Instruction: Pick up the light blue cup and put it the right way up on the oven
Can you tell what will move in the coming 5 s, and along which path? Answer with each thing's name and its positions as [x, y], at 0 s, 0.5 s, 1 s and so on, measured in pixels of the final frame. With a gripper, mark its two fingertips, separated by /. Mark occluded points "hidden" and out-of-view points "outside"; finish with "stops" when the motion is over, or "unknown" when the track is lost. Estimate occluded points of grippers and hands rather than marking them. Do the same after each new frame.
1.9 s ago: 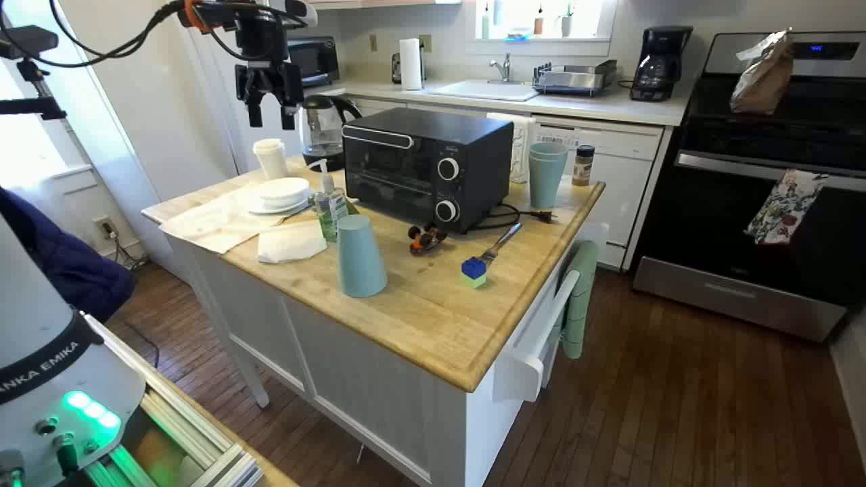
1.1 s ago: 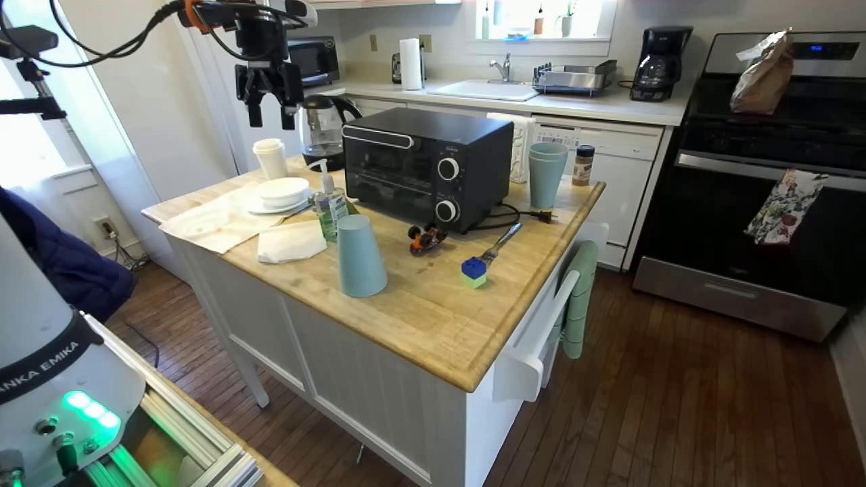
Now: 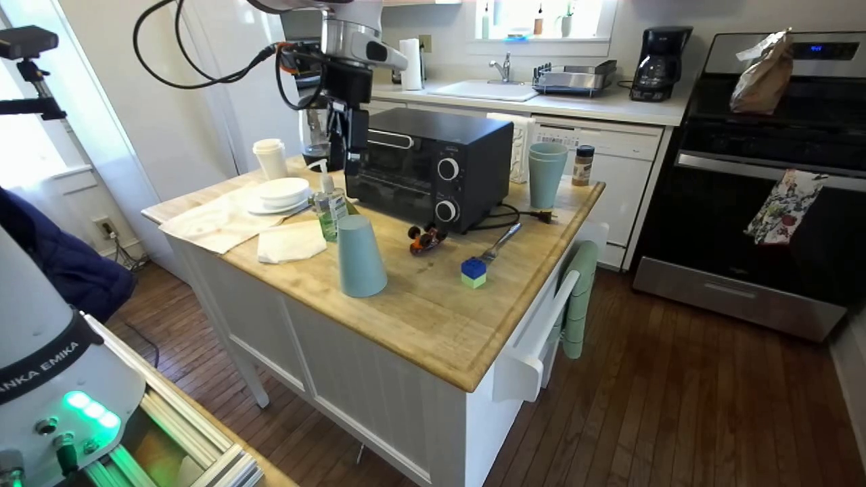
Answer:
light blue cup: [360, 257] [360, 257] [360, 257] [360, 257] [360, 257] [360, 257] [360, 257] [360, 257] [358, 256] [341, 251] [337, 246]
gripper: [349, 174]/[335, 164] [366, 202]/[359, 188] [363, 222]/[363, 202] [359, 225]/[362, 204] [364, 225]/[364, 206] [363, 226]/[363, 207] [355, 240]/[355, 222] [347, 242]/[348, 226] [345, 243]/[346, 230] [328, 234]/[334, 219] [327, 232]/[339, 215]

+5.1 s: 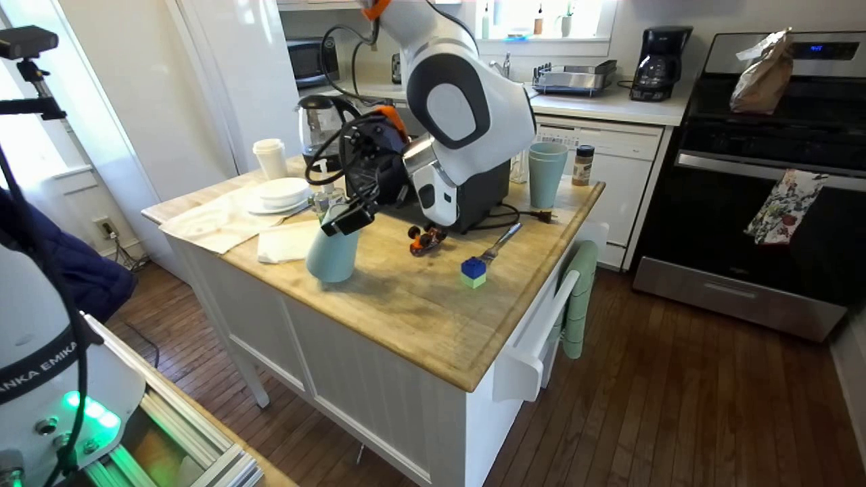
light blue cup: [336, 245] [332, 241] [335, 244] [339, 247] [342, 249] [348, 252] [358, 258] [365, 260] [373, 255] [383, 247] [388, 243]
gripper: [326, 230]/[340, 213] [325, 226]/[342, 209] [332, 230]/[349, 213] [339, 234]/[356, 217] [344, 237]/[361, 220] [356, 249]/[373, 232] [370, 266]/[385, 249] [379, 270]/[391, 253] [380, 243]/[391, 222] [374, 217]/[373, 198] [375, 206]/[363, 186]

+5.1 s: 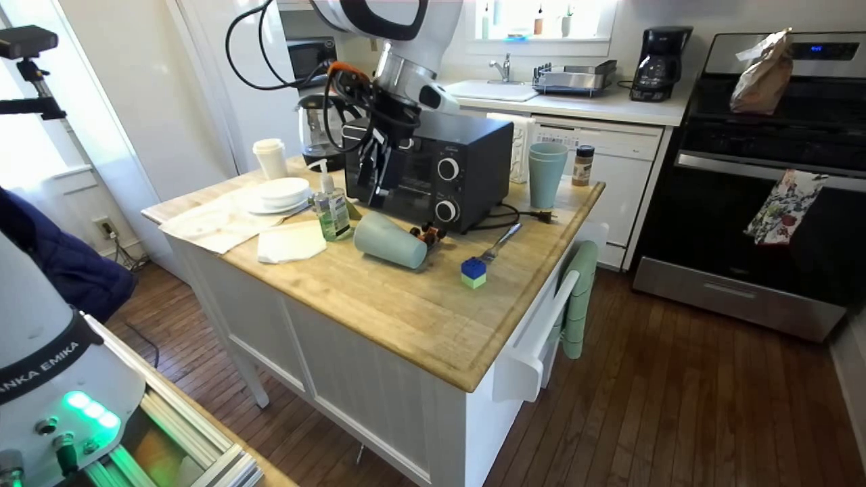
gripper: [374, 206]/[362, 186] [377, 210]/[357, 190] [391, 216]/[360, 200] [390, 219]/[354, 210] [399, 214]/[360, 213] [393, 215]/[356, 216] [404, 214]/[368, 221] [403, 218]/[369, 223] [407, 221]/[376, 225] [404, 233]/[383, 235] [411, 225]/[402, 226]

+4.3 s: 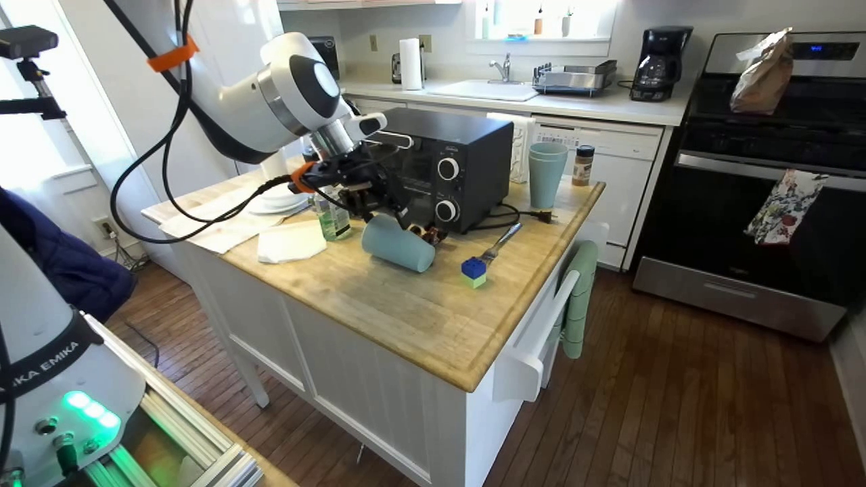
light blue cup: [396, 243] [397, 236] [397, 229] [395, 225] [388, 213] [381, 191] [375, 165] [374, 164] [376, 115] [390, 107] [403, 99]
gripper: [407, 226]/[378, 230] [407, 231]/[392, 233] [414, 220]/[411, 221] [413, 223]/[411, 223] [402, 216]/[400, 215] [399, 194]/[396, 194] [391, 168]/[389, 167] [391, 169]/[389, 169] [393, 119]/[391, 119] [397, 85]/[395, 84] [417, 92]/[415, 91]

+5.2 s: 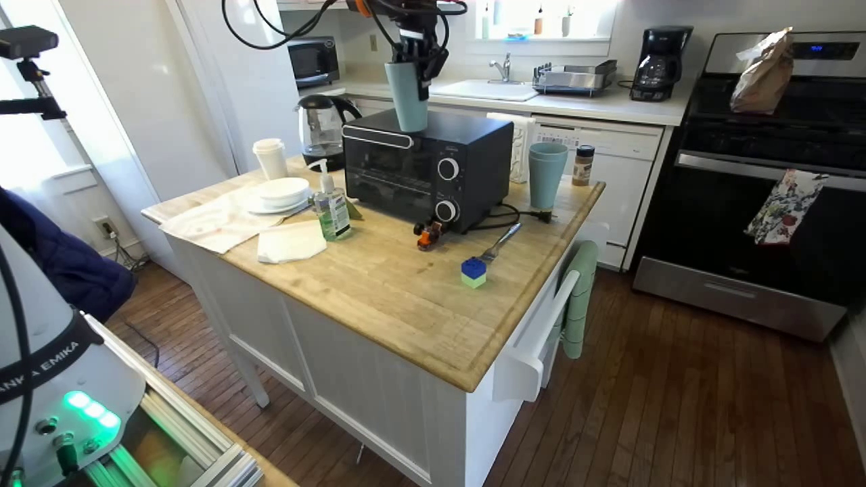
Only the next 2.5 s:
gripper: [422, 98]/[421, 98] [433, 101]/[428, 99] [444, 94]/[424, 87] [449, 84]/[420, 76] [450, 64]/[419, 58] [447, 24]/[408, 22]

